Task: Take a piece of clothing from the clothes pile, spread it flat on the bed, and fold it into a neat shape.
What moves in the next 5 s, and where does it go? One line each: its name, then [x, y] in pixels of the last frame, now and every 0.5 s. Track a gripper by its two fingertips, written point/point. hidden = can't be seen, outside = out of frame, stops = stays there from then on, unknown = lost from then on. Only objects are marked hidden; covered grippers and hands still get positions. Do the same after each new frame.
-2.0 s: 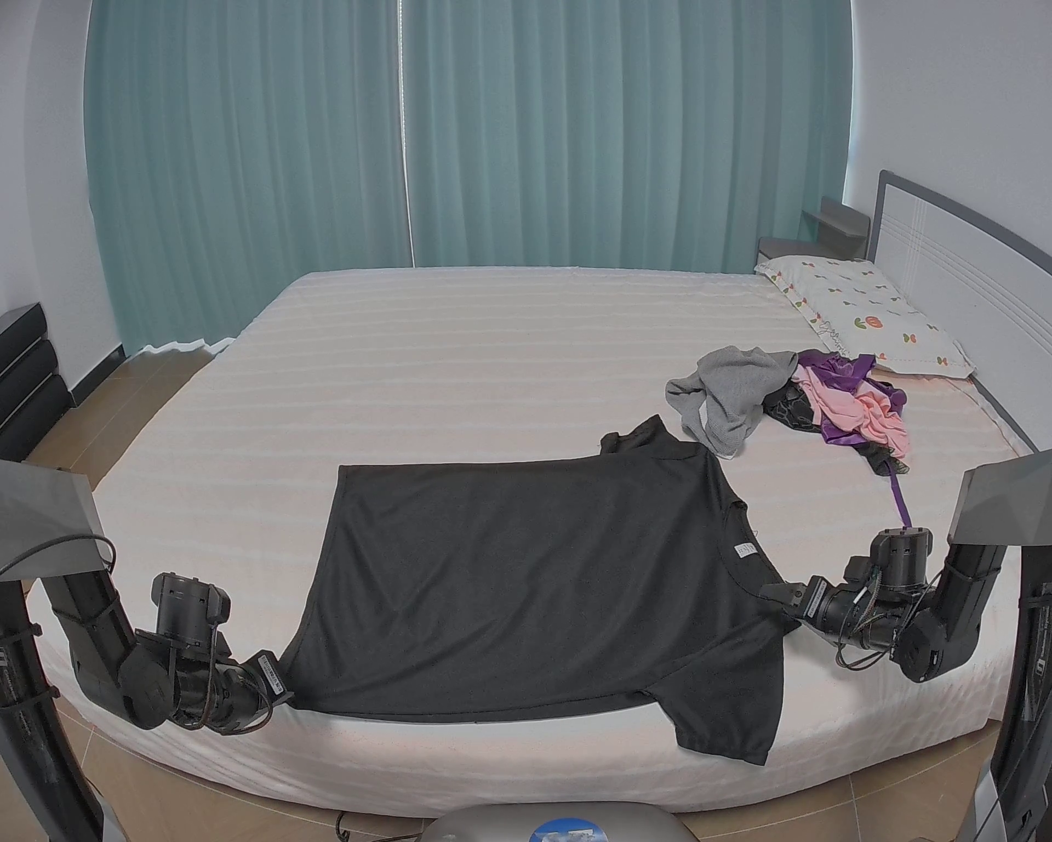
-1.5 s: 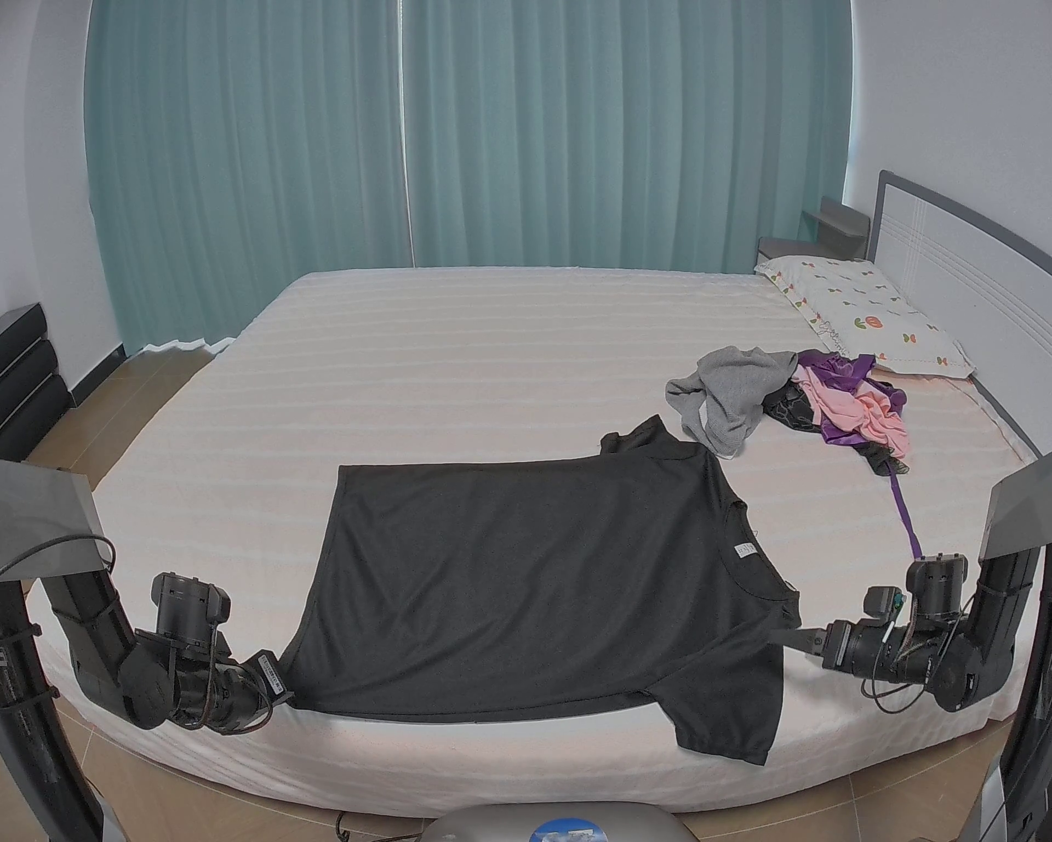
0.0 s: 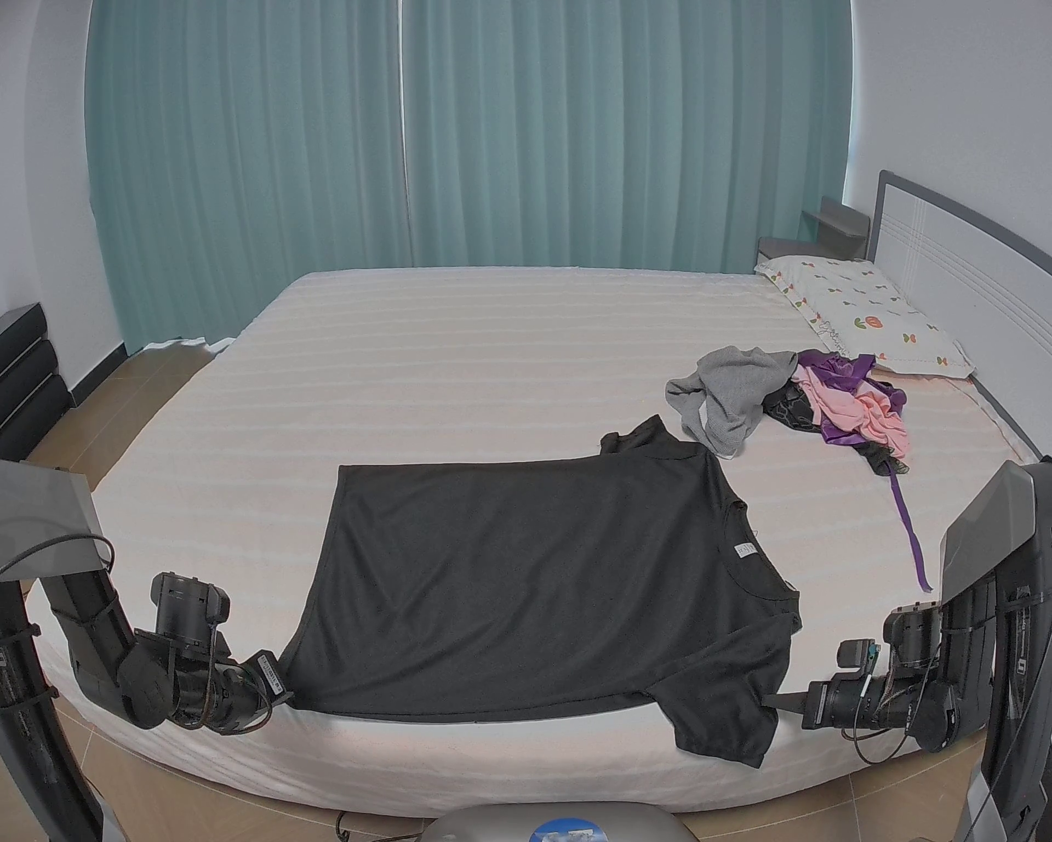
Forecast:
black T-shirt: [551, 590] [552, 594] [553, 602] [555, 616] [558, 630] [558, 634] [557, 631] [556, 627] [552, 608] stops
robot's left gripper: [287, 698]/[290, 695] [285, 699]/[288, 697] [281, 708]/[284, 706] [279, 732]/[282, 731] [274, 755]/[278, 754] [269, 774]/[273, 774] [265, 781]/[268, 781] [256, 718]/[260, 717] [260, 644]/[263, 642] [266, 635]/[269, 633] [279, 630]/[282, 628]
robot's right gripper: [764, 702]/[767, 702] [799, 702]/[801, 703] [812, 733]/[814, 733] [828, 745]/[830, 744] [835, 760]/[837, 759] [842, 776]/[845, 775] [850, 782]/[852, 782] [857, 727]/[860, 727] [853, 678]/[856, 678] [844, 658]/[846, 658] [826, 625]/[828, 625]

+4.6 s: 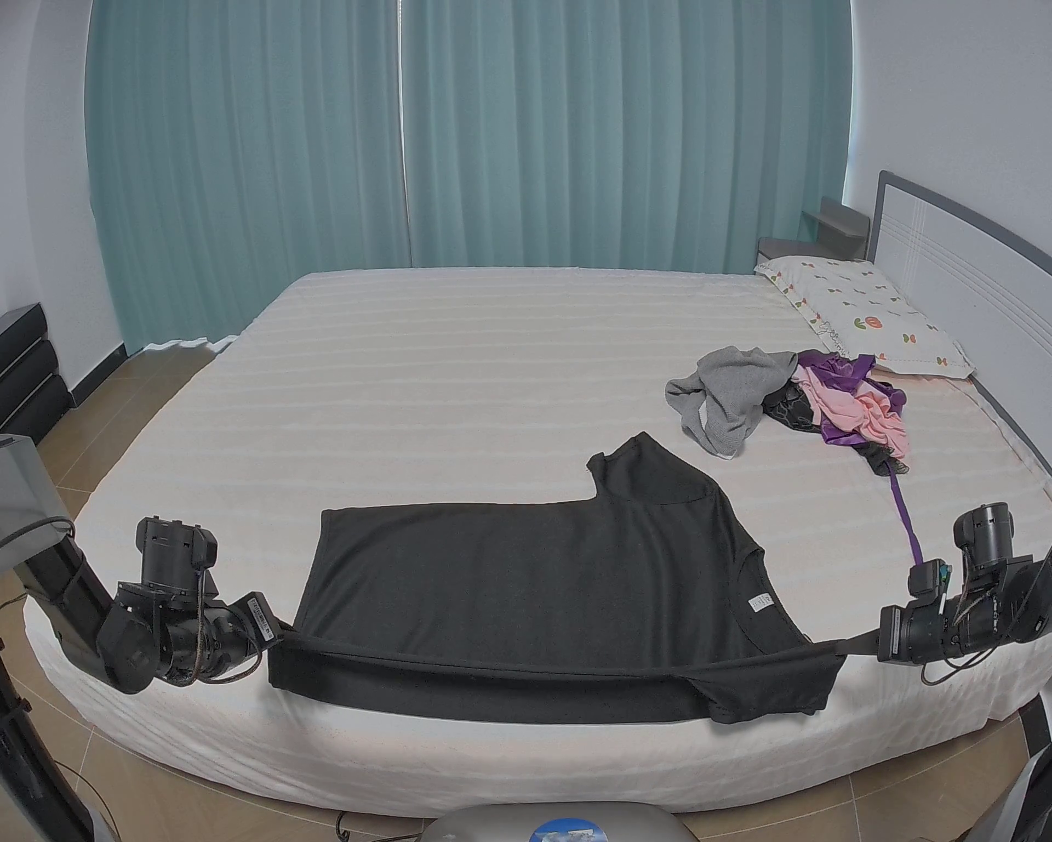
black T-shirt: [551, 604] [551, 602] [551, 601] [551, 600] [551, 611] [552, 623] [552, 632] stops
robot's left gripper: [270, 634]/[273, 632] [279, 632]/[283, 629] [281, 634]/[284, 633] [293, 629]/[299, 625] [281, 644]/[330, 598] [268, 637]/[314, 585] [277, 662]/[326, 611] [307, 692]/[364, 647] [311, 687]/[372, 646] [296, 630]/[341, 574] [281, 623]/[322, 566]
robot's right gripper: [839, 652]/[841, 652] [822, 618]/[824, 619] [816, 609]/[819, 610] [800, 611]/[803, 612] [766, 599]/[810, 619] [774, 591]/[812, 622] [776, 602]/[814, 634] stops

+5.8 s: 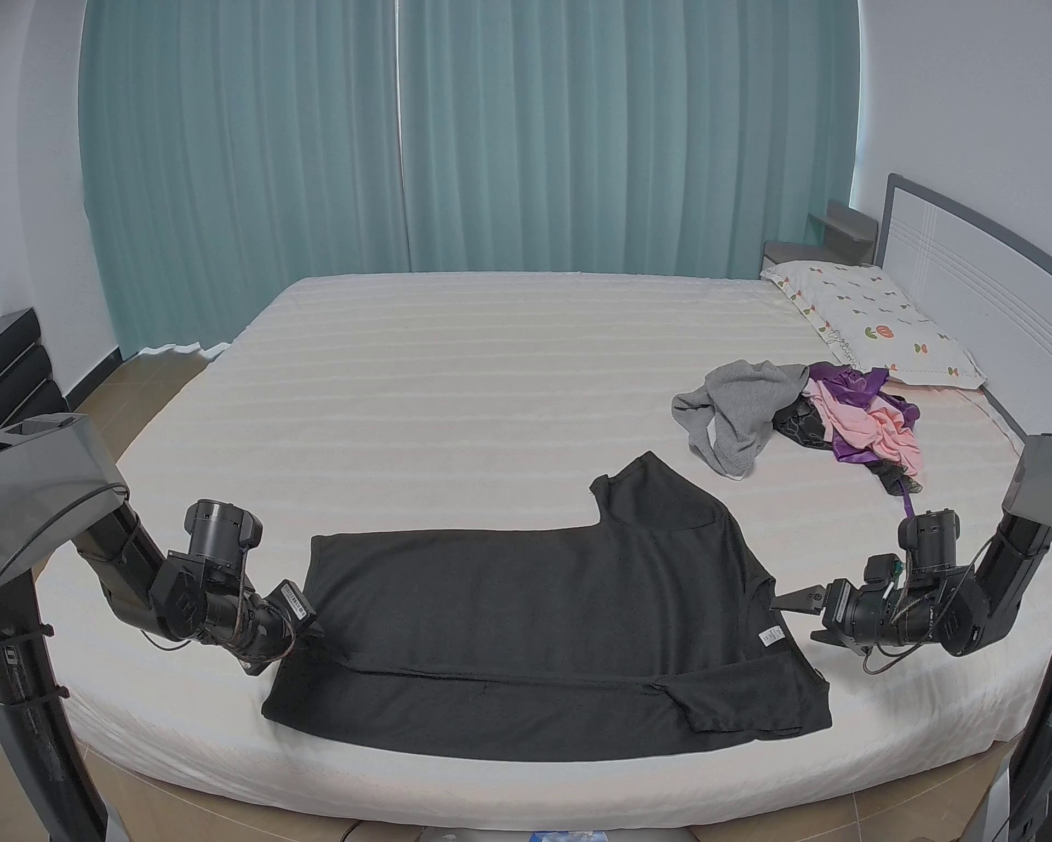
robot's left gripper: [306, 645]/[320, 632] [306, 643]/[308, 641] [305, 642]/[307, 640] [304, 642]/[307, 639] [299, 645]/[302, 642] [283, 647]/[286, 645] [264, 666]/[267, 663] [247, 670]/[250, 667] [246, 695]/[249, 693] [244, 703]/[246, 700] [258, 664]/[261, 661]
robot's right gripper: [774, 607]/[813, 637] [764, 623]/[803, 642] [756, 641]/[794, 658] [759, 654]/[787, 662] [786, 659]/[788, 660] [807, 658]/[808, 658] [835, 655]/[837, 656] [849, 650]/[851, 650] [855, 664]/[857, 665] [856, 670]/[858, 671] [836, 637]/[838, 638]

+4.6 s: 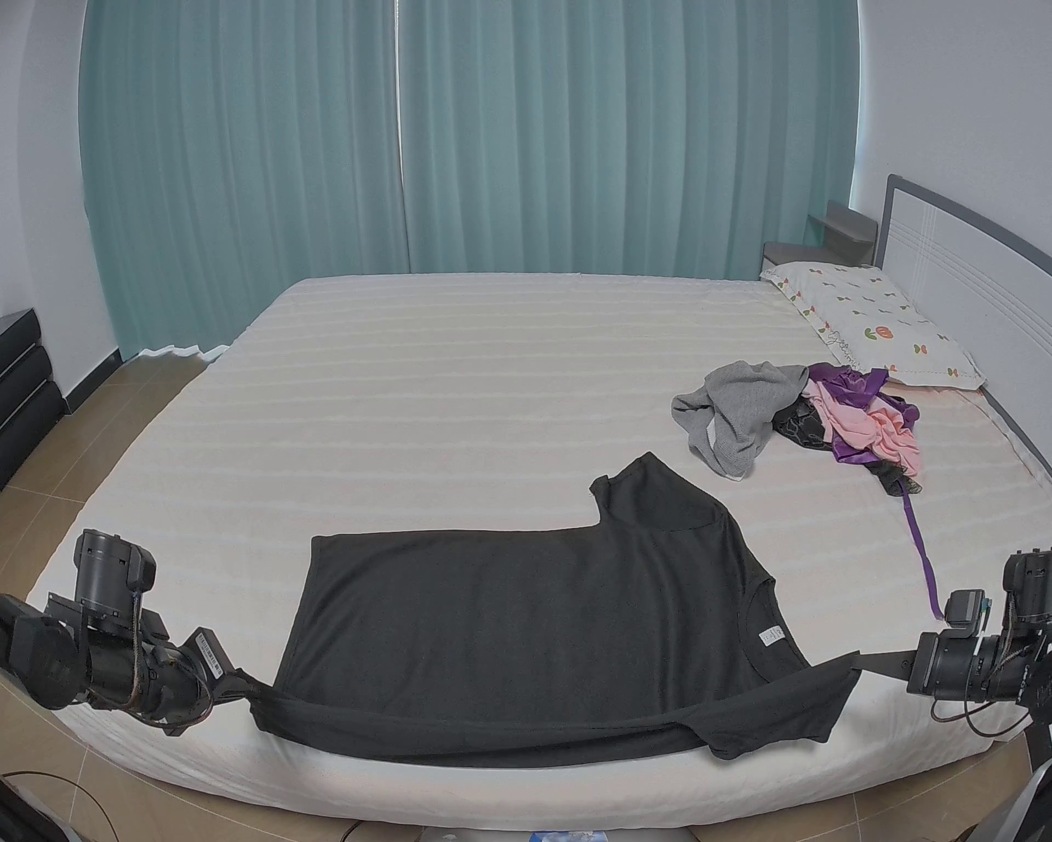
robot's left gripper: [244, 694]/[247, 691] [262, 659]/[265, 656] [277, 648]/[279, 645] [288, 649]/[291, 646] [287, 661]/[304, 643] [269, 675]/[317, 622] [261, 670]/[305, 611] [261, 670]/[304, 610] [267, 676]/[312, 618] stops
robot's right gripper: [854, 664]/[856, 664] [830, 631]/[832, 632] [808, 619]/[810, 620] [793, 615]/[795, 616] [778, 622]/[792, 628] [766, 616]/[802, 637] [769, 620]/[803, 642] [769, 617]/[803, 640] stops

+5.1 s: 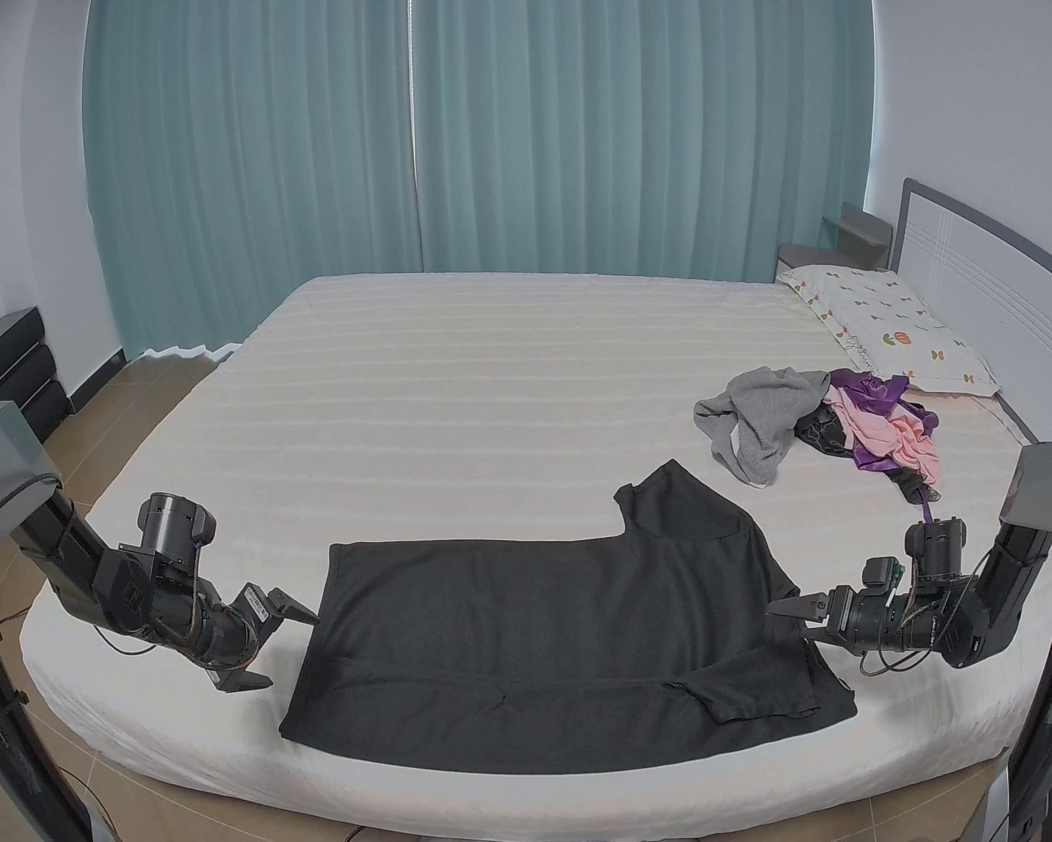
black T-shirt: [574, 646] [568, 621] [556, 621] [545, 626] [541, 645] stops
robot's left gripper: [271, 682]/[316, 624] [275, 679]/[322, 622] [278, 677]/[324, 620] [278, 667]/[320, 606] [276, 635]/[317, 572] [279, 564]/[323, 513] [292, 535]/[333, 501] [298, 550]/[339, 520] [313, 544]/[325, 535] [309, 536]/[311, 534] [301, 524]/[303, 521]
robot's right gripper: [770, 611]/[804, 635] [770, 610]/[804, 634] [770, 610]/[804, 634] [771, 610]/[805, 634] [771, 609]/[805, 633] [772, 605]/[804, 634] [768, 609]/[799, 639] [761, 610]/[790, 643] [760, 611]/[789, 644] [758, 580]/[791, 613] [721, 518]/[763, 551]

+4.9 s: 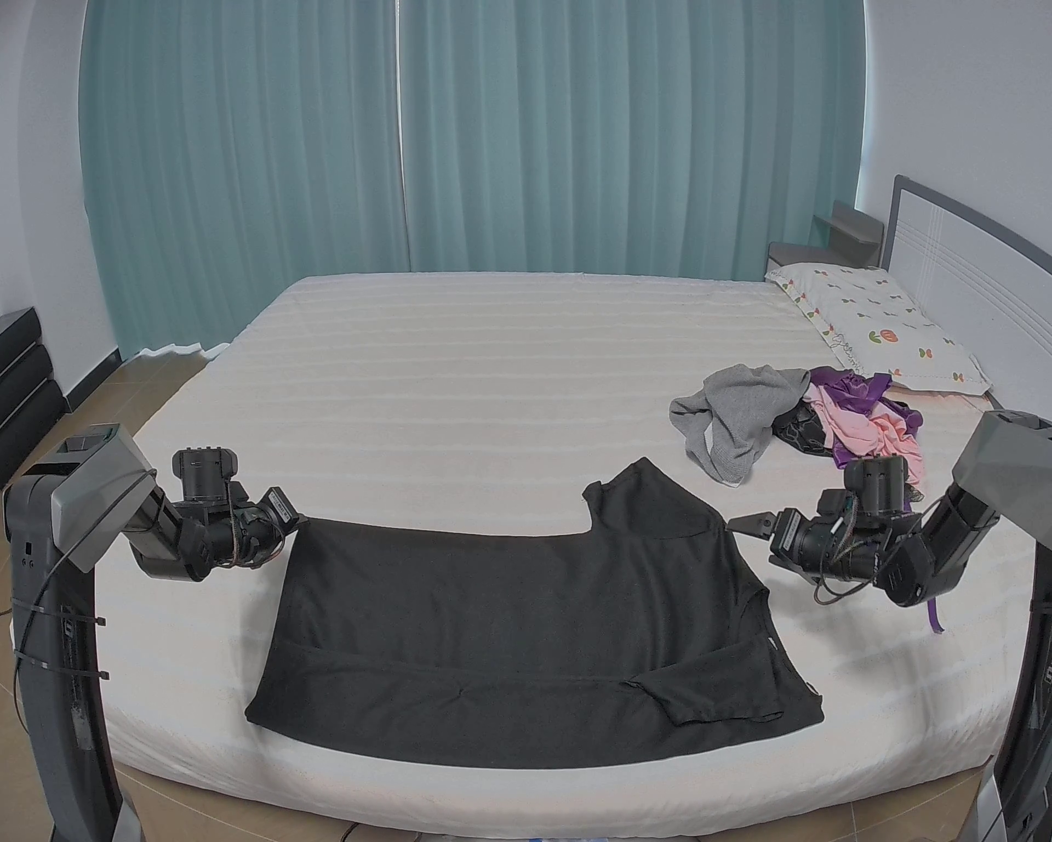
robot's left gripper: [302, 523]/[304, 521] [301, 530]/[303, 527] [301, 530]/[302, 528] [300, 529]/[302, 527] [292, 518]/[294, 515] [287, 509]/[289, 506] [284, 513]/[285, 510] [282, 525]/[284, 522] [281, 502]/[283, 499] [282, 518]/[284, 516] [277, 546]/[279, 543]
robot's right gripper: [729, 530]/[771, 563] [696, 494]/[739, 525] [686, 493]/[730, 522] [712, 517]/[715, 519] [726, 493]/[728, 494] [734, 484]/[736, 486] [735, 500]/[737, 502] [742, 505]/[744, 507] [749, 490]/[751, 493] [750, 504]/[752, 507] [763, 542]/[765, 545]

